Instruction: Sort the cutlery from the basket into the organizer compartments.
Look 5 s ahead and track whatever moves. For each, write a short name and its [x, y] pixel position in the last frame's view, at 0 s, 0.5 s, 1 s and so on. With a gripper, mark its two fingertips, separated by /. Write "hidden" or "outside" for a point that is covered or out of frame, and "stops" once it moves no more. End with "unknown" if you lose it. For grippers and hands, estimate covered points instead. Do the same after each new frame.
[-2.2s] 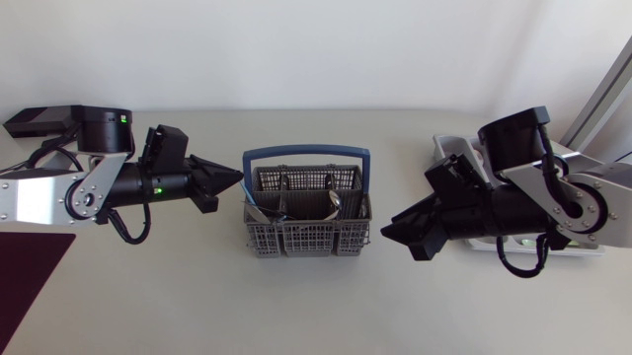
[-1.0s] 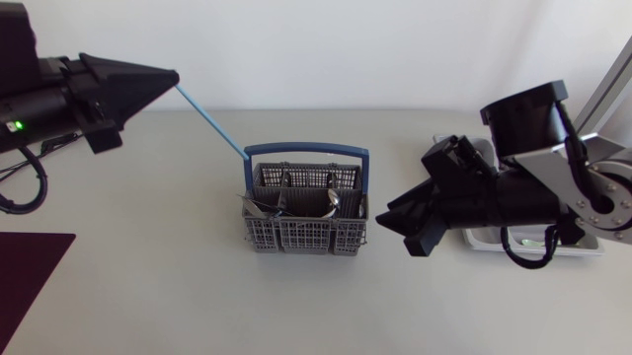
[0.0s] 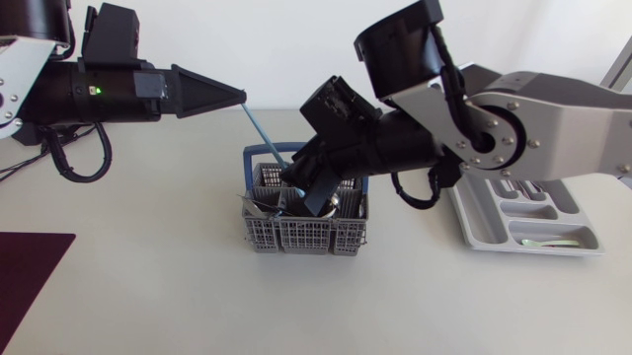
light blue chopstick: [272, 149] [263, 148] [262, 148] [280, 149] [418, 113] [487, 148] [482, 188] [468, 200] stops
robot's left gripper: [248, 106]/[248, 106] [239, 108]/[239, 108] [240, 110]/[240, 109] [201, 36]/[208, 22] [207, 96]/[229, 124] [252, 219]/[266, 258] [252, 218]/[270, 255] [264, 220]/[281, 254] [274, 216]/[291, 248] [279, 214]/[292, 239] [282, 214]/[290, 231]
robot's right gripper: [278, 178]/[293, 161] [266, 176]/[273, 168] [271, 173]/[272, 172] [295, 178]/[296, 177] [428, 135]/[429, 135] [486, 166]/[487, 166] [480, 204]/[480, 204] [467, 205]/[472, 205] [467, 190]/[492, 189] [456, 194]/[483, 191] [453, 194]/[479, 190]

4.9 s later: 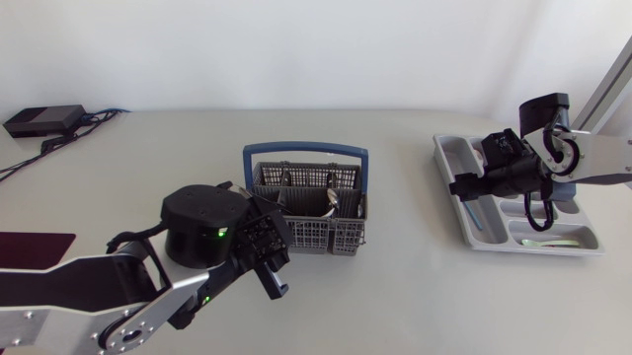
light blue chopstick: hidden hidden hidden hidden hidden [267, 179] [273, 186] [282, 192] [300, 187] [319, 182] [408, 163]
metal spoon: [275, 210] hidden hidden [273, 189] stops
robot's left gripper: [280, 215]/[289, 233] [285, 212]/[288, 219] [283, 205]/[283, 205] [266, 146]/[266, 146] [254, 145]/[254, 145] [253, 124]/[253, 124] [272, 147]/[272, 147] [270, 144]/[270, 144] [270, 144]/[270, 144] [232, 92]/[247, 86] [188, 85]/[221, 101]
robot's right gripper: [453, 193]/[479, 189] [453, 195]/[479, 191] [454, 196]/[480, 191] [449, 186]/[476, 180] [440, 183]/[468, 174] [375, 196]/[397, 172] [302, 211]/[325, 183] [269, 217]/[293, 188] [271, 206]/[279, 197] [287, 215]/[288, 214] [413, 161]/[413, 160]

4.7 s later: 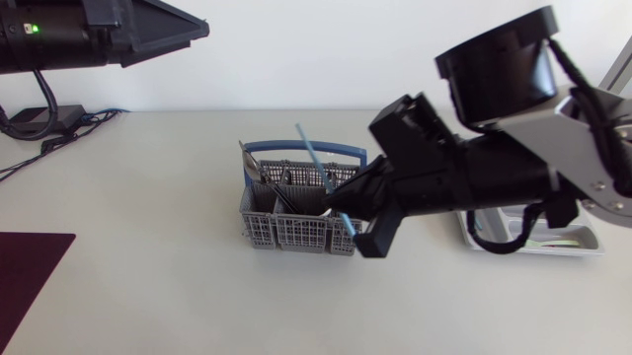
light blue chopstick: [326, 180] [463, 151] [485, 177] [479, 201] [476, 211] stops
robot's left gripper: [197, 53]/[216, 41] [194, 123]/[225, 147] [228, 160]/[257, 198] [223, 159]/[253, 197] [210, 167]/[239, 203] [210, 164]/[240, 198] [215, 172]/[244, 202] [221, 178]/[249, 207] stops
robot's right gripper: [321, 206]/[322, 205] [452, 160]/[453, 160] [478, 183]/[479, 183] [475, 202]/[476, 202] [463, 185]/[480, 182] [375, 152]/[396, 142] [285, 166]/[307, 154] [252, 169]/[274, 157] [242, 170]/[260, 160] [241, 173]/[250, 168] [245, 175]/[246, 175]

